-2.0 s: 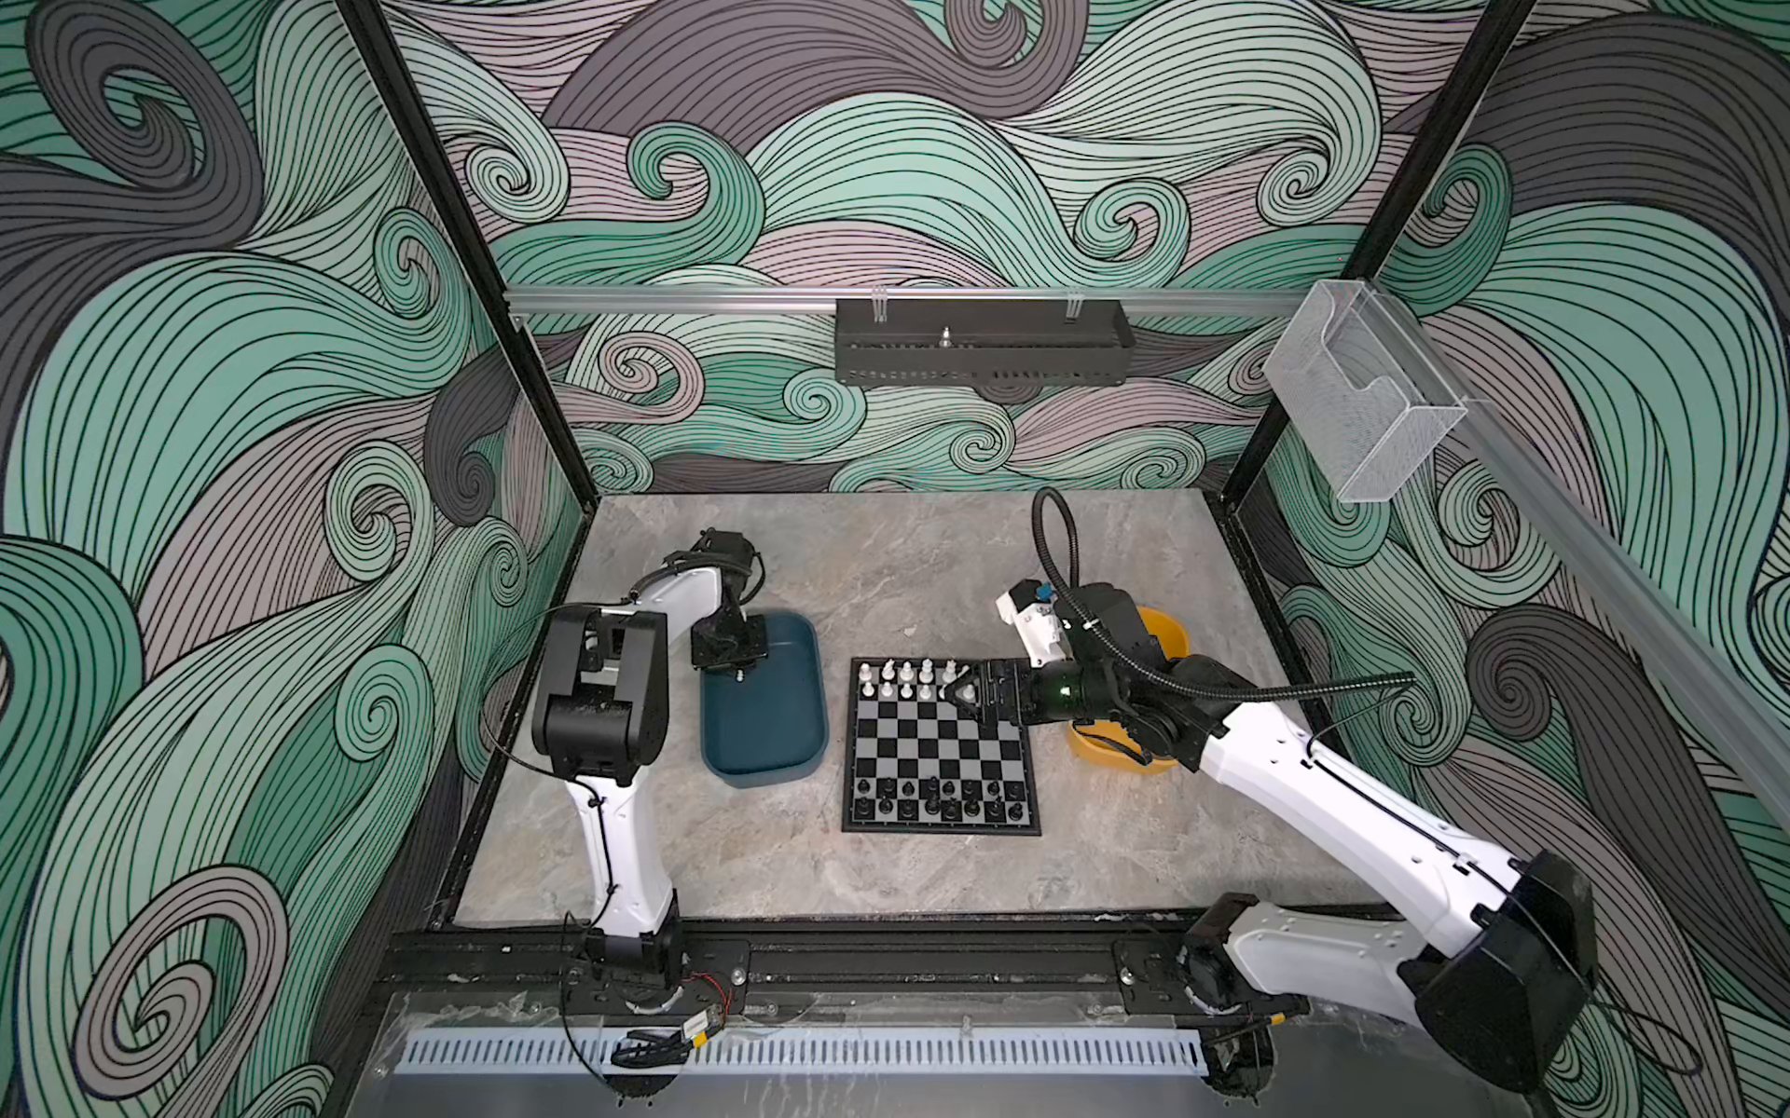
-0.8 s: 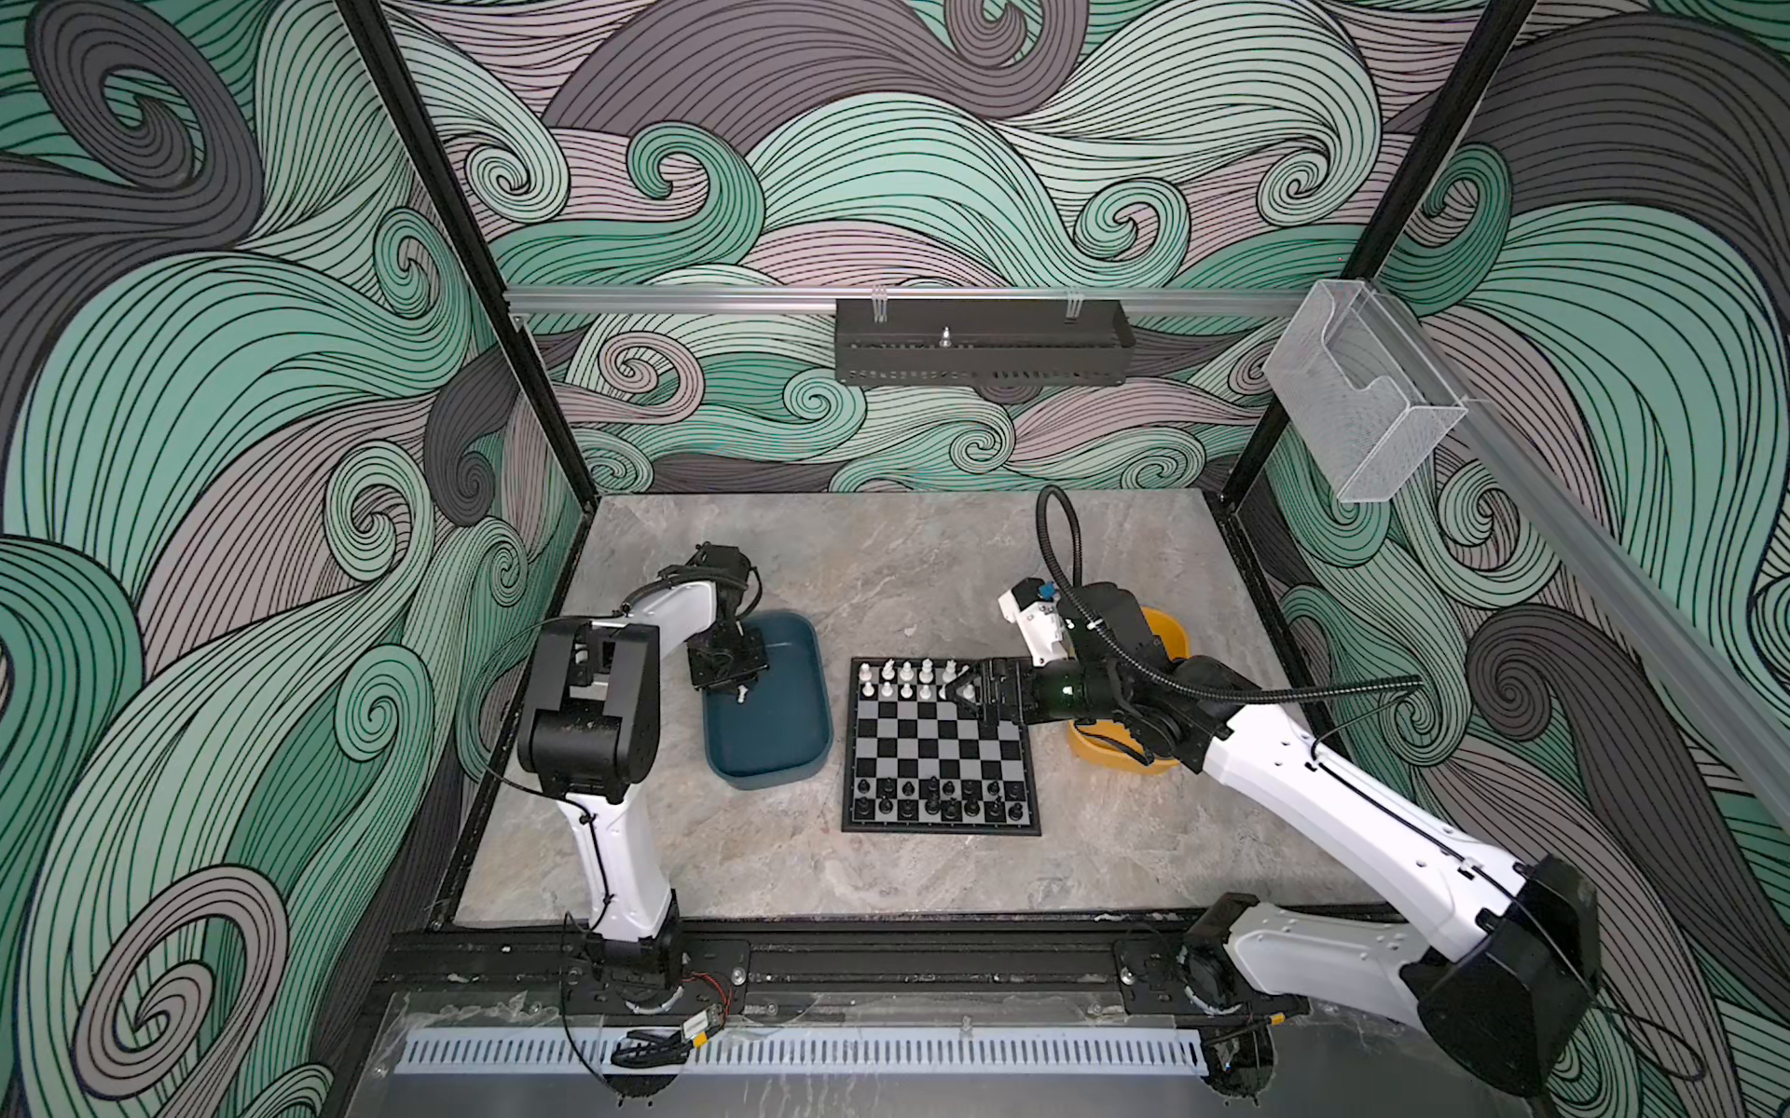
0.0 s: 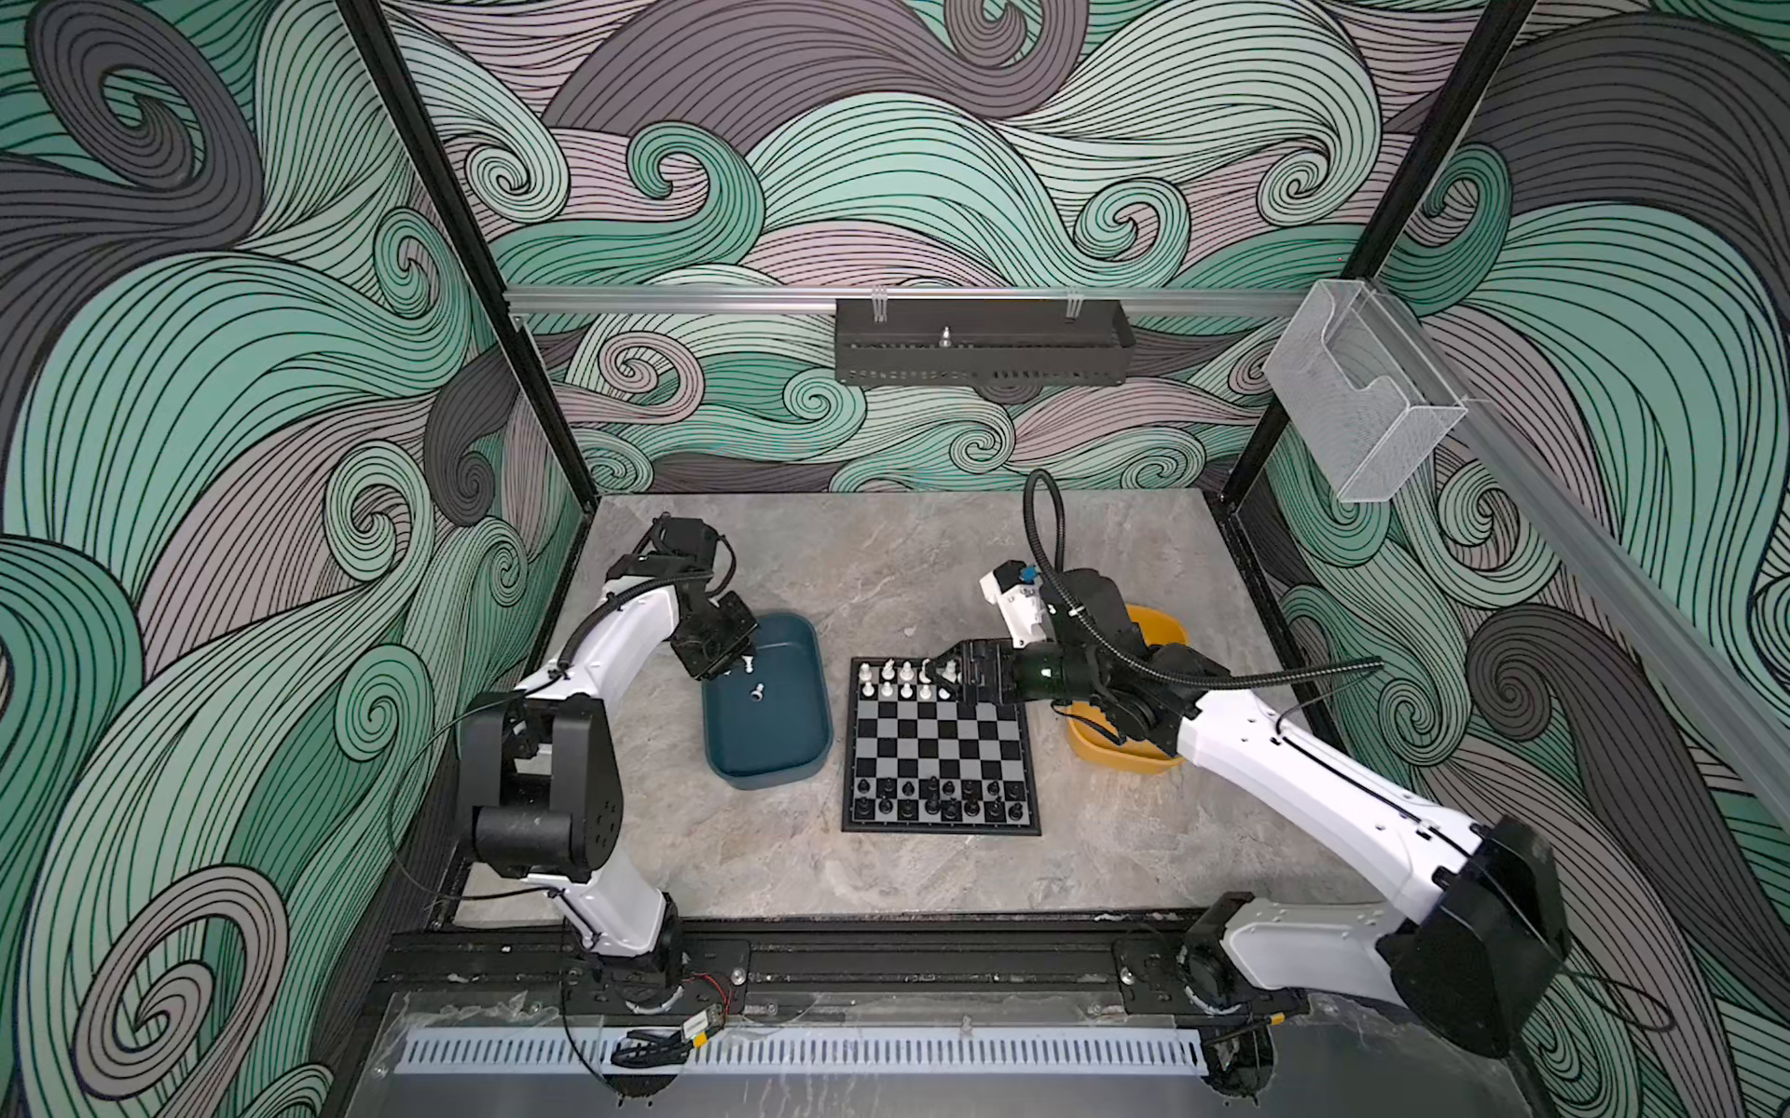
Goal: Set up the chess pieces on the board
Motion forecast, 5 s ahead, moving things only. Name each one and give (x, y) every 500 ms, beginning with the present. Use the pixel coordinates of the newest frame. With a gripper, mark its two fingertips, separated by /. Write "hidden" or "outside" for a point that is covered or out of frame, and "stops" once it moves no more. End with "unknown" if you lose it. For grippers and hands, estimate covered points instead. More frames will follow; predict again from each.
white pawn: (750, 662) (764, 662) (775, 645) (775, 639) (785, 632) (865, 647) (993, 700) stops
robot's left gripper: (748, 661)/(755, 655) (764, 665)/(767, 655) (777, 646)/(778, 636) (779, 640)/(779, 631) (780, 637)/(780, 628) (783, 661)/(790, 594) (806, 698)/(861, 696) (789, 705)/(848, 717) (783, 707)/(844, 719) (778, 707)/(841, 720) (759, 703)/(827, 711)
robot's right gripper: (926, 671)/(978, 667) (800, 671)/(836, 665) (771, 643)/(791, 647) (774, 635)/(782, 639) (781, 632)/(782, 634) (901, 611)/(903, 612) (1013, 710)/(1016, 709) (1007, 695)/(1010, 694) (1007, 686)/(1010, 684) stops

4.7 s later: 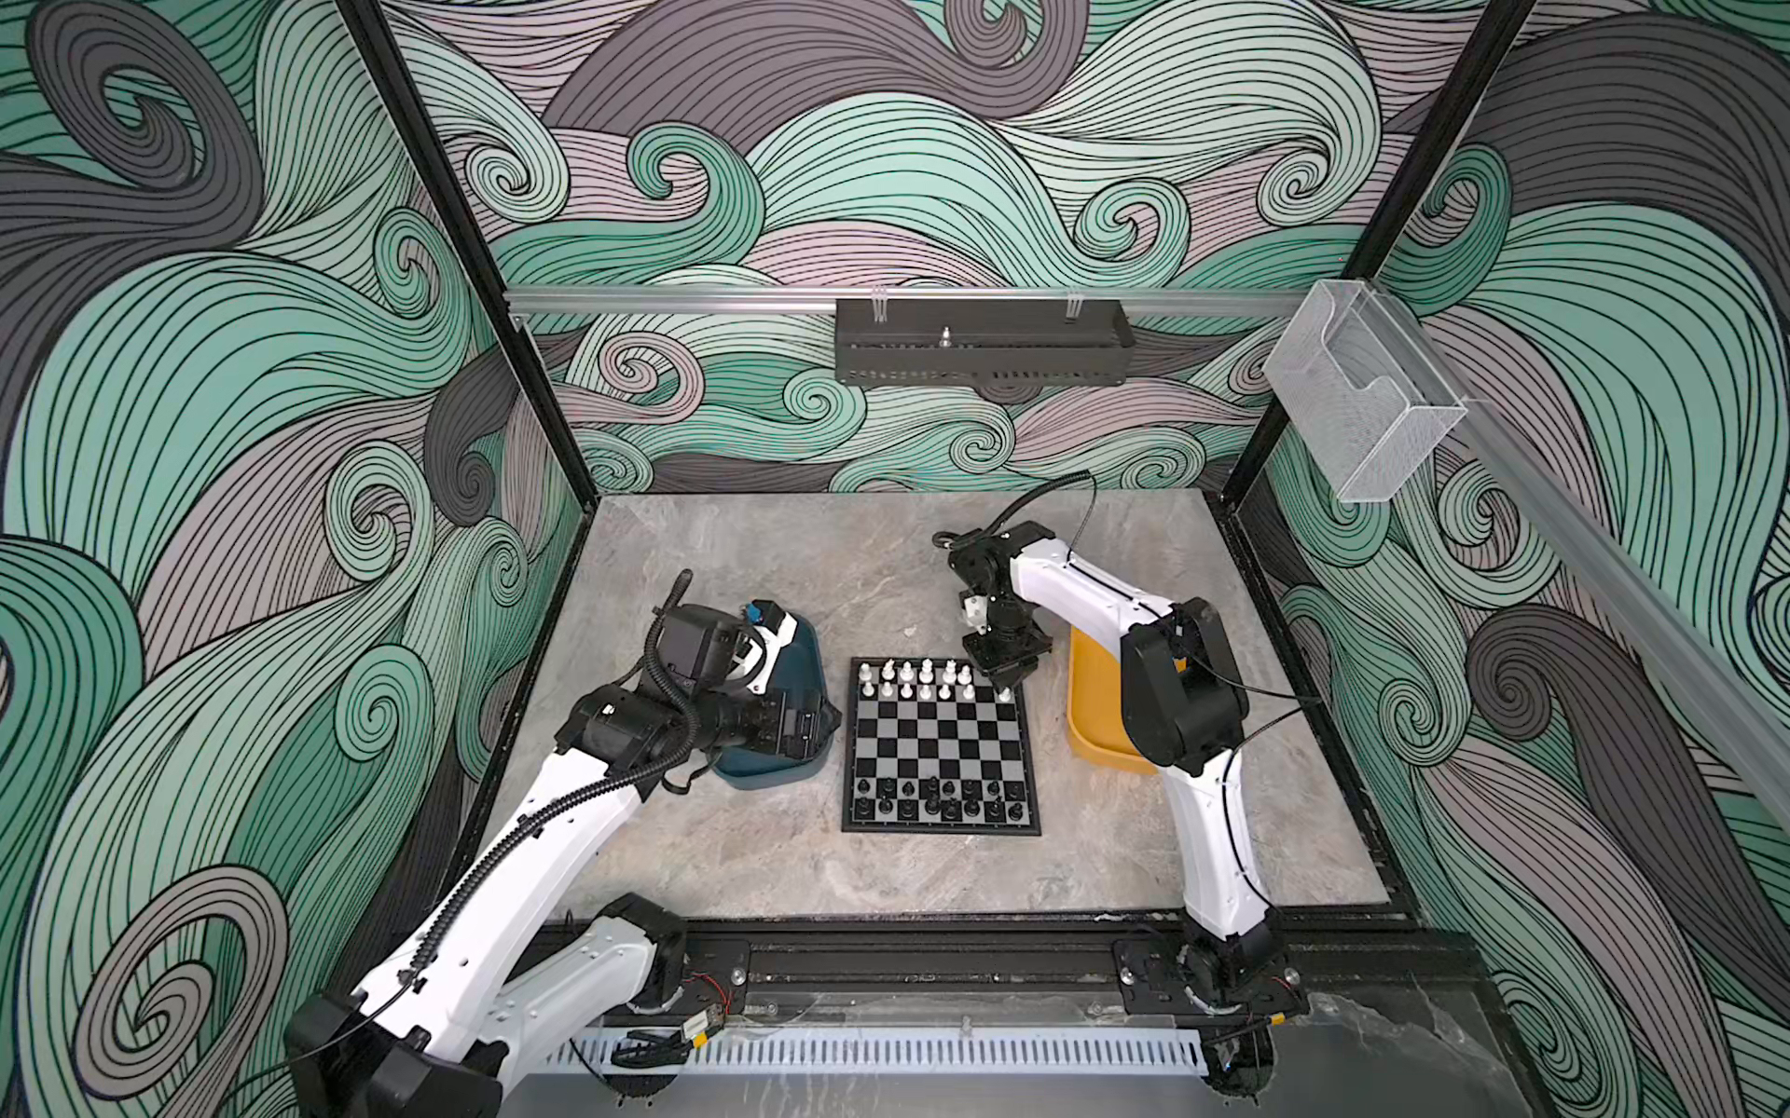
robot's left gripper: (776, 706)/(840, 719) (744, 705)/(814, 700) (743, 700)/(777, 673) (737, 682)/(764, 651) (741, 667)/(763, 644) (739, 666)/(766, 644) (733, 668)/(767, 647) (746, 665)/(777, 646) (750, 667)/(785, 647) (751, 684)/(782, 671) (750, 680)/(778, 666)
robot's right gripper: (999, 690)/(1011, 686) (988, 642)/(1031, 631) (984, 670)/(1042, 664) (982, 676)/(1033, 668) (988, 672)/(1039, 665) (987, 677)/(1038, 673) stops

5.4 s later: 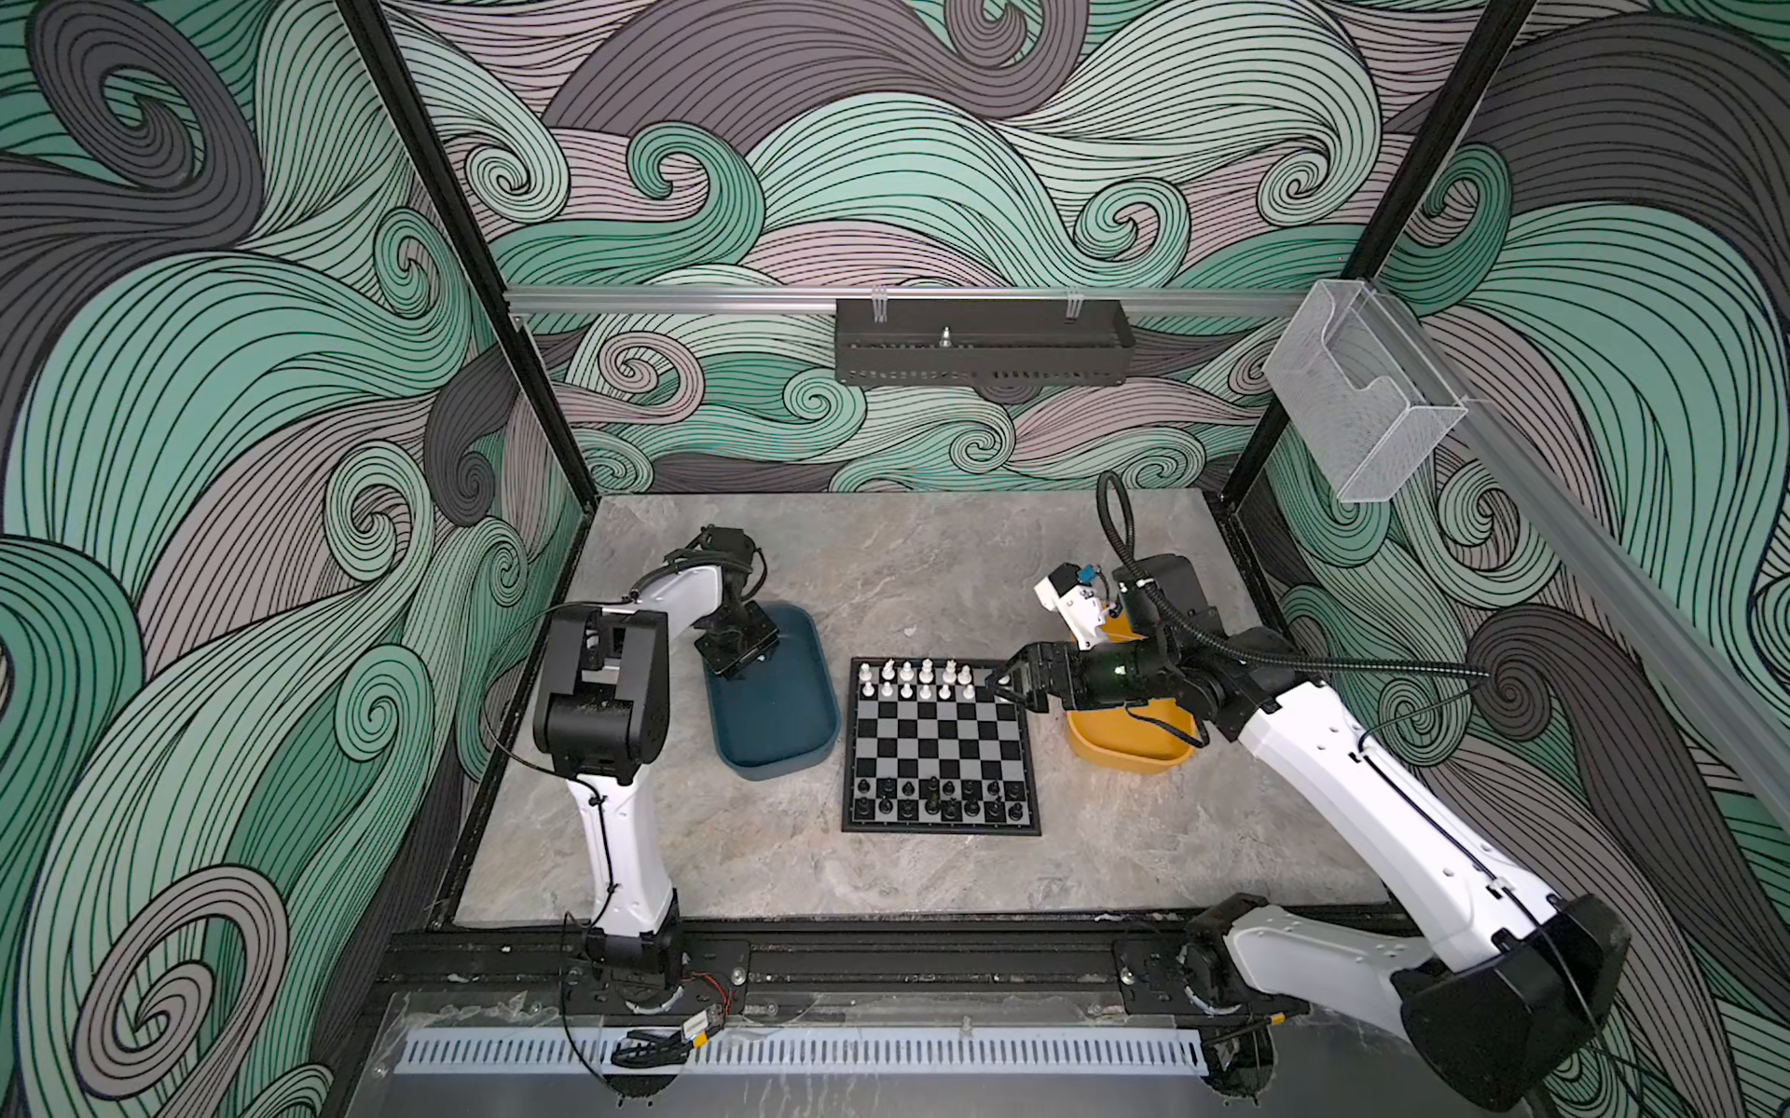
white pawn: (758, 657) (755, 657) (755, 657) (756, 656) (771, 652) (799, 650) stops
robot's left gripper: (742, 677)/(766, 658) (742, 664)/(759, 649) (742, 664)/(755, 652) (746, 662)/(754, 654) (750, 654)/(757, 648) (811, 656)/(816, 648) stops
robot's right gripper: (989, 684)/(1035, 684) (987, 685)/(1035, 685) (990, 686)/(1038, 686) (997, 687)/(1046, 687) (988, 666)/(1034, 669) (854, 667)/(888, 661) (823, 655)/(845, 649) (823, 650)/(834, 648) stops

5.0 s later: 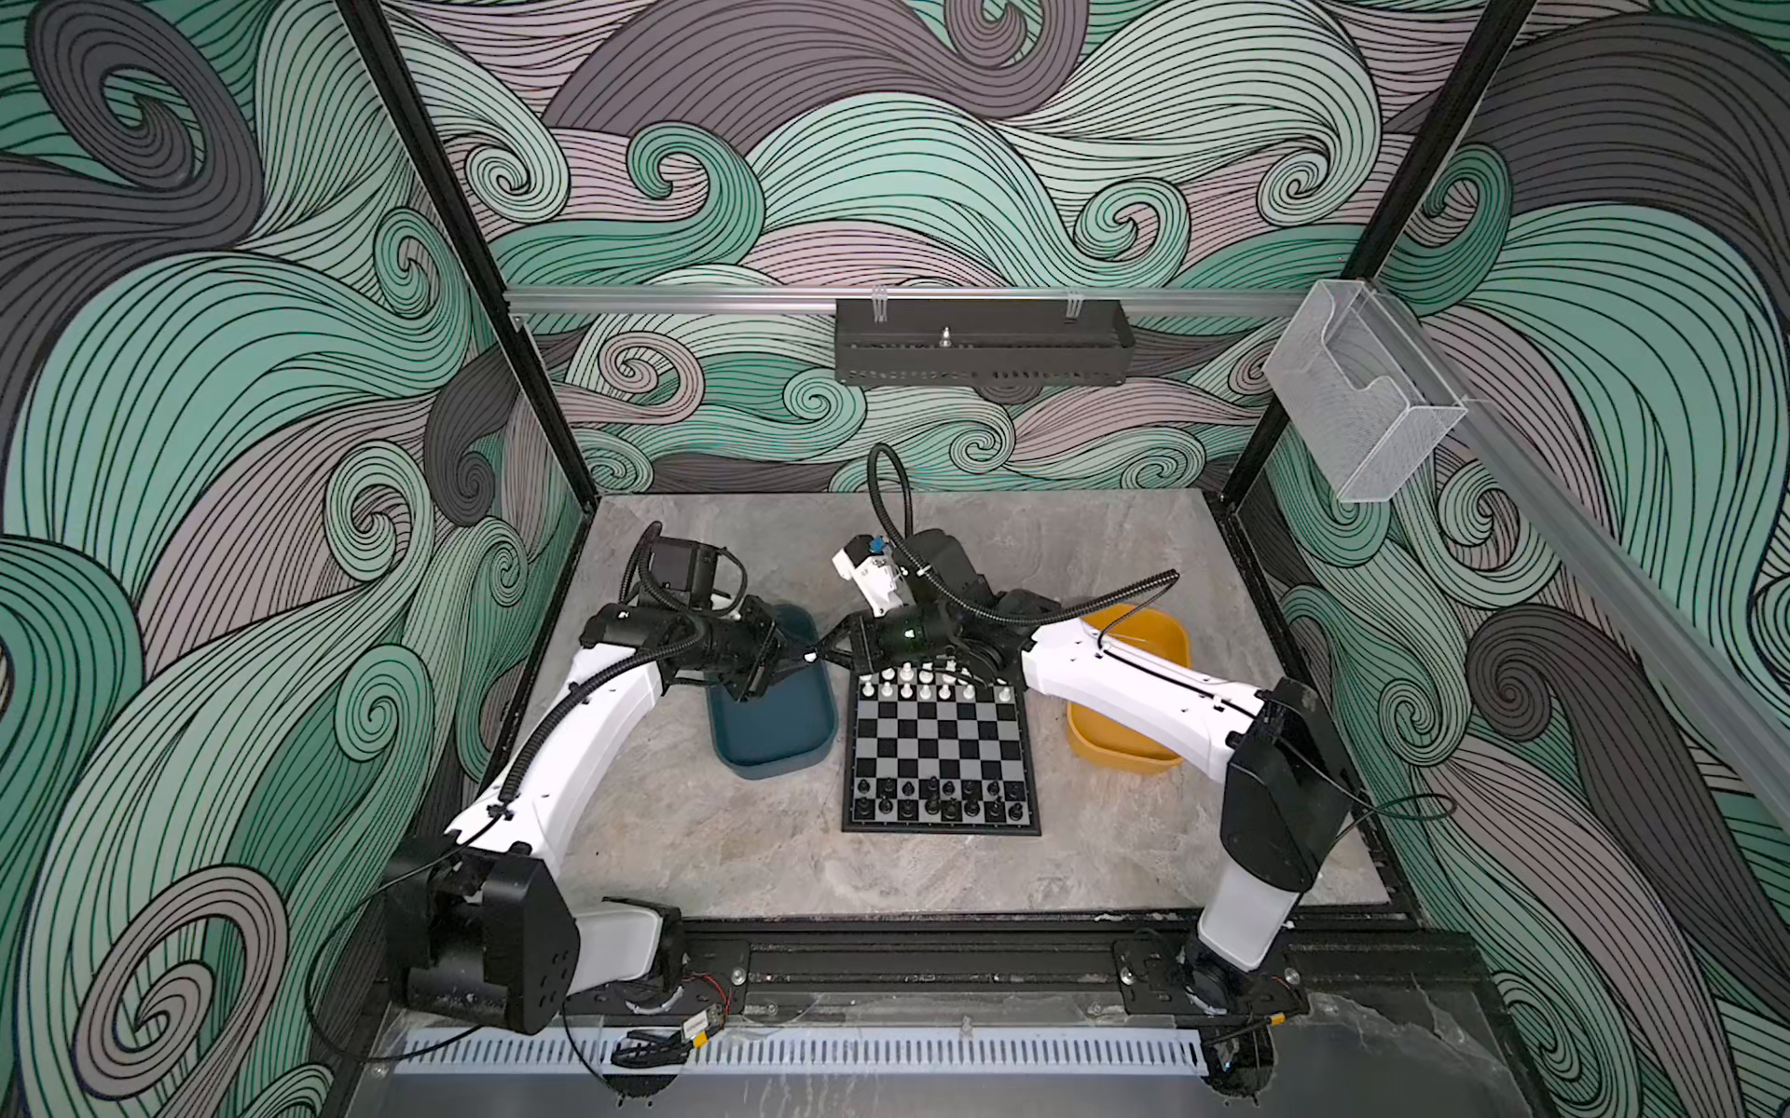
white pawn: (811, 657) (808, 657) (805, 657) (805, 659) (816, 654) (970, 696) stops
robot's left gripper: (813, 660)/(817, 651) (812, 657)/(816, 648) (811, 660)/(815, 651) (810, 660)/(814, 652) (804, 673)/(817, 648) (759, 694)/(815, 669) (768, 733)/(823, 718) (767, 733)/(822, 719) (763, 733)/(820, 719) (760, 731)/(817, 717) (734, 715)/(796, 694)
robot's right gripper: (816, 651)/(823, 650) (810, 663)/(817, 661) (810, 661)/(822, 660) (813, 658)/(821, 657) (820, 657)/(823, 657) (967, 676)/(971, 676) (984, 692)/(988, 691) (990, 694)/(993, 692) (986, 694)/(991, 691) (982, 698)/(994, 693) (979, 637)/(1019, 626)

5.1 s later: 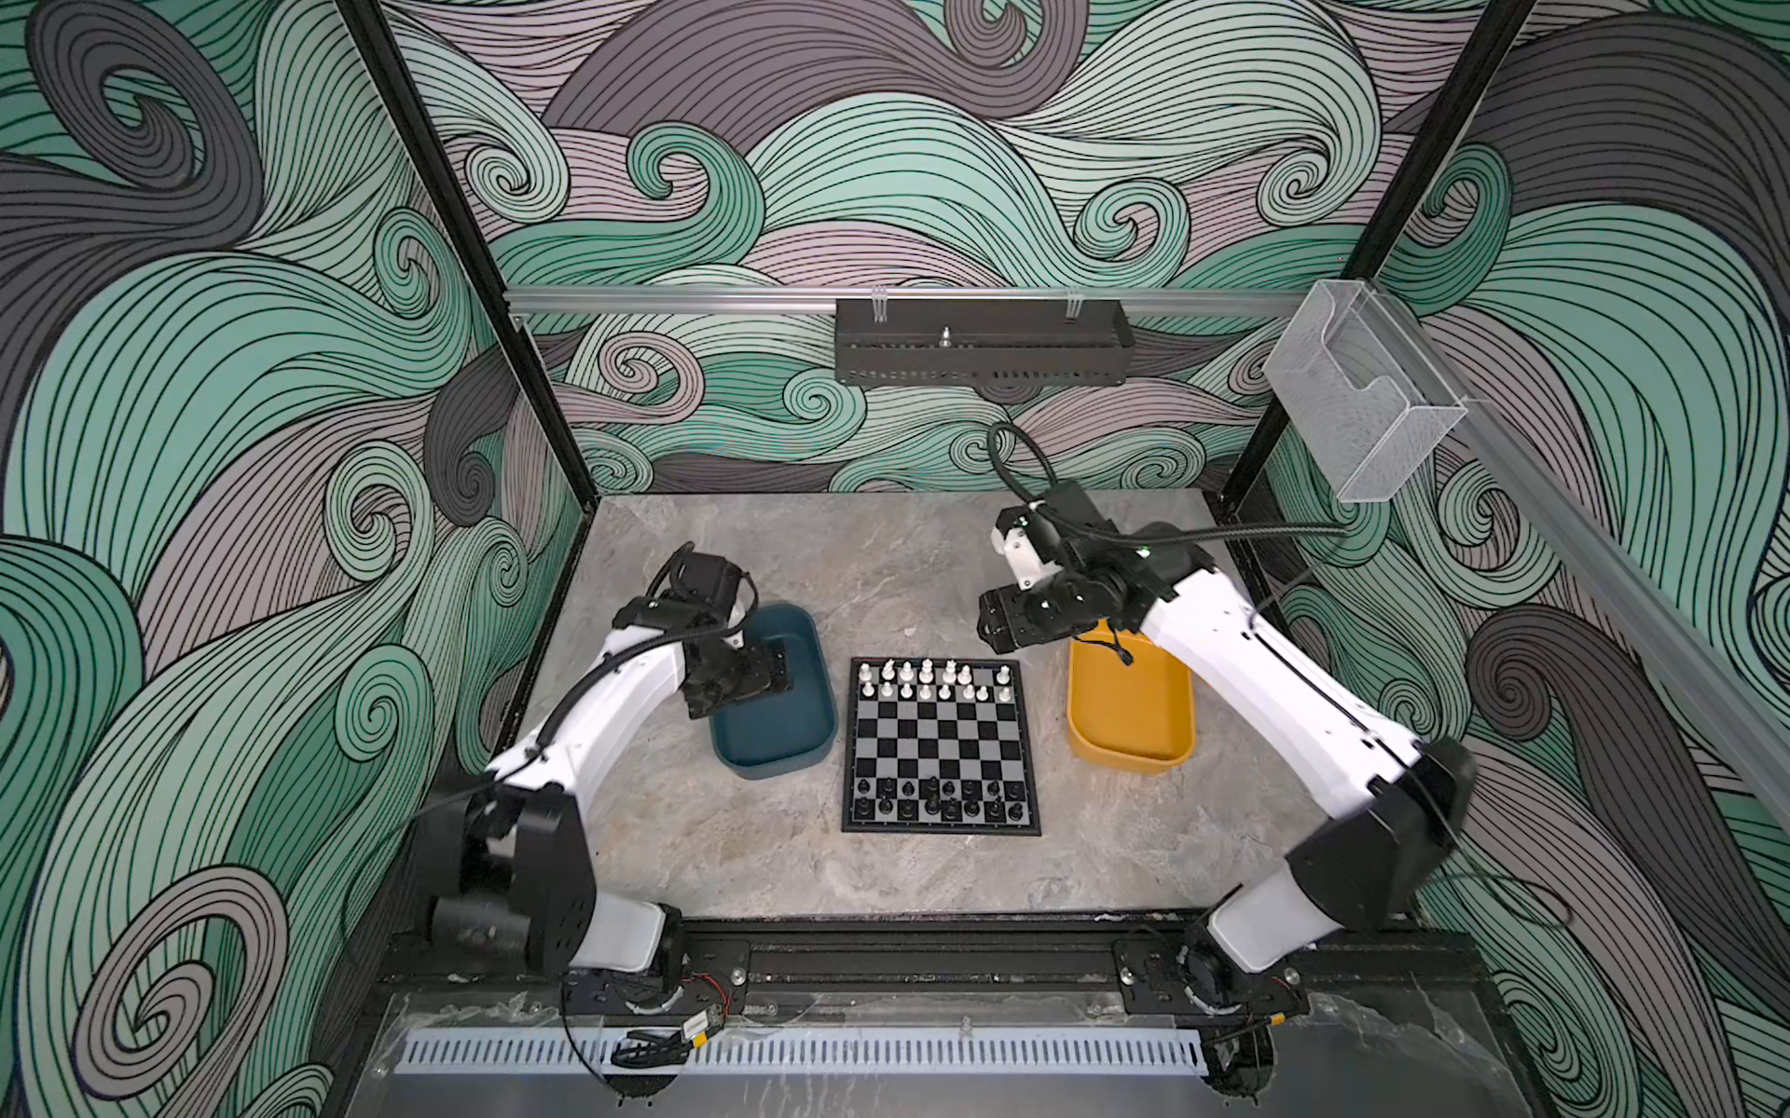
white knight: hidden (724, 661) (729, 656) (738, 655) (744, 657) (765, 658) (784, 658) (789, 646) (789, 646) (876, 648) (970, 650)
robot's left gripper: (731, 702)/(790, 683) (724, 650)/(762, 646) (721, 652)/(751, 648) (727, 650)/(745, 645) (733, 659)/(743, 655) (753, 645)/(761, 638) (782, 664)/(787, 653) (793, 652)/(796, 640) (793, 650)/(796, 638) (782, 668)/(808, 601) (798, 720)/(840, 704)
robot's right gripper: (981, 633)/(1032, 620) (978, 680)/(1031, 669) (990, 672)/(1039, 660) (989, 676)/(1035, 666) (986, 674)/(1032, 667) (949, 667)/(991, 663) (830, 659)/(861, 655) (793, 643)/(813, 643) (795, 642)/(800, 643) (830, 633)/(833, 633) (1004, 638)/(1008, 637)

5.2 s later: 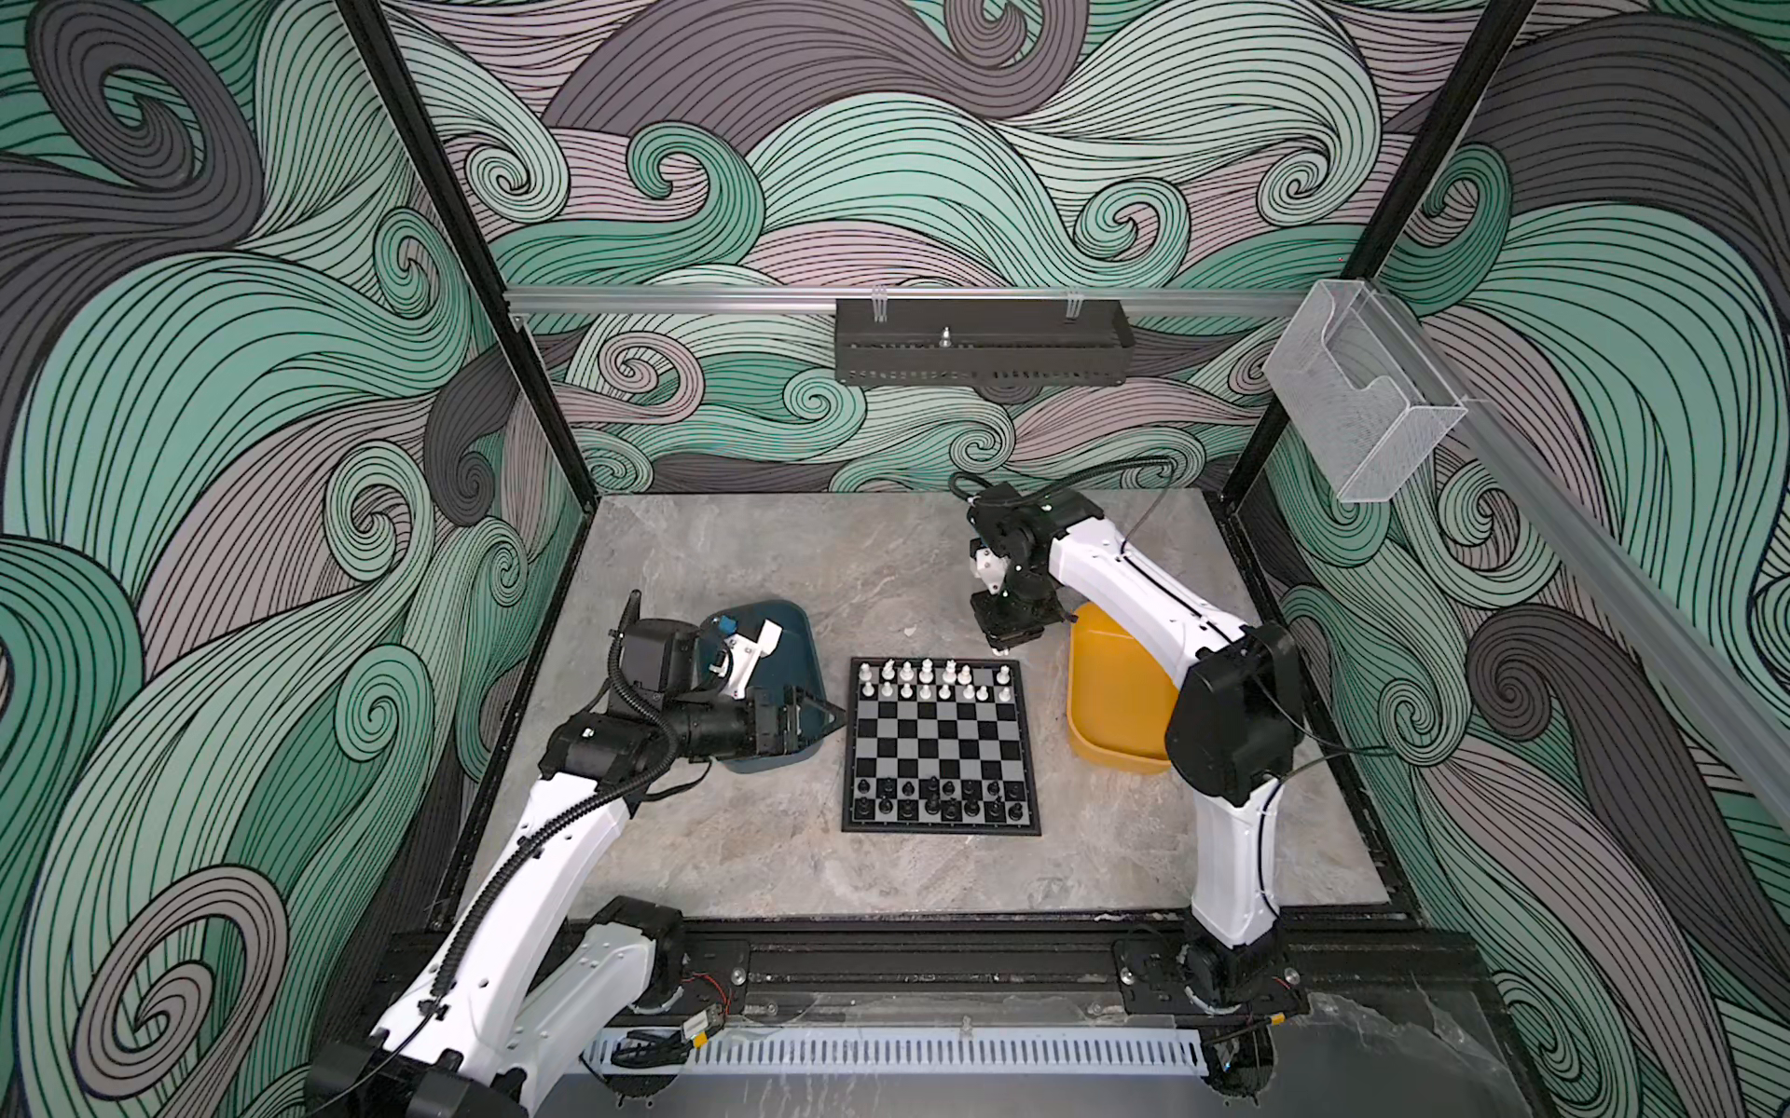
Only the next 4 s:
robot's left gripper: (802, 725)/(844, 716) (801, 723)/(844, 718) (798, 723)/(842, 719) (795, 723)/(840, 718) (792, 722)/(839, 717) (733, 636)/(794, 613) (624, 689)/(695, 668) (623, 660)/(690, 640) (628, 657)/(695, 638)
robot's right gripper: (1002, 646)/(1005, 645) (988, 666)/(991, 664) (986, 676)/(989, 675) (983, 676)/(989, 674) (977, 668)/(990, 664) (1071, 542)/(1154, 538) (1158, 660)/(1233, 678) (1124, 652)/(1193, 662) (1119, 635)/(1187, 642)

